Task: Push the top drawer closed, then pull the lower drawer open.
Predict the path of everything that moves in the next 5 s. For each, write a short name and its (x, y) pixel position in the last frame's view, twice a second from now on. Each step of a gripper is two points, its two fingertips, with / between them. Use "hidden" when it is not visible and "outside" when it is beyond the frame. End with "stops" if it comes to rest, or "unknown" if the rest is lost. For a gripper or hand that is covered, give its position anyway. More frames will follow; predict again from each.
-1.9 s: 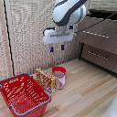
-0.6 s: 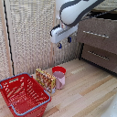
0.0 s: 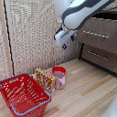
brown fabric drawer with metal handle: (99, 34) (99, 34) (99, 34) (99, 34) (99, 34) (99, 34) (99, 34) (99, 33) (99, 33) (101, 32) (103, 31)
gripper: (73, 40)/(66, 47) (75, 39)/(68, 47) (78, 37)/(72, 47) (82, 35)/(76, 45) (84, 32)/(80, 43) (87, 30)/(83, 41) (90, 30)/(87, 40) (95, 30)/(92, 40) (95, 33)/(94, 38) (96, 32)/(95, 34) (98, 31)/(97, 33)

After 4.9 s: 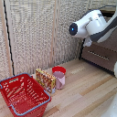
brown fabric drawer with metal handle: (102, 31) (106, 29) (107, 29) stops
gripper: (97, 32)/(96, 33) (103, 30)/(102, 31) (106, 29)/(105, 31) (103, 28)/(100, 35) (98, 29)/(95, 39) (95, 34)/(93, 44) (91, 42)/(89, 51) (91, 49)/(89, 58) (94, 55)/(92, 63) (95, 53)/(92, 61) (97, 49)/(94, 57)

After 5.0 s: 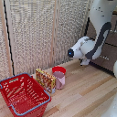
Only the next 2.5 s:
brown fabric drawer with metal handle: (100, 55) (100, 55) (100, 56) (99, 56) (98, 57) (96, 59)
gripper: (97, 49)/(94, 57) (98, 50)/(95, 58) (96, 53)/(95, 57) (96, 53)/(96, 55) (92, 55)/(92, 56) (88, 56)/(87, 58)

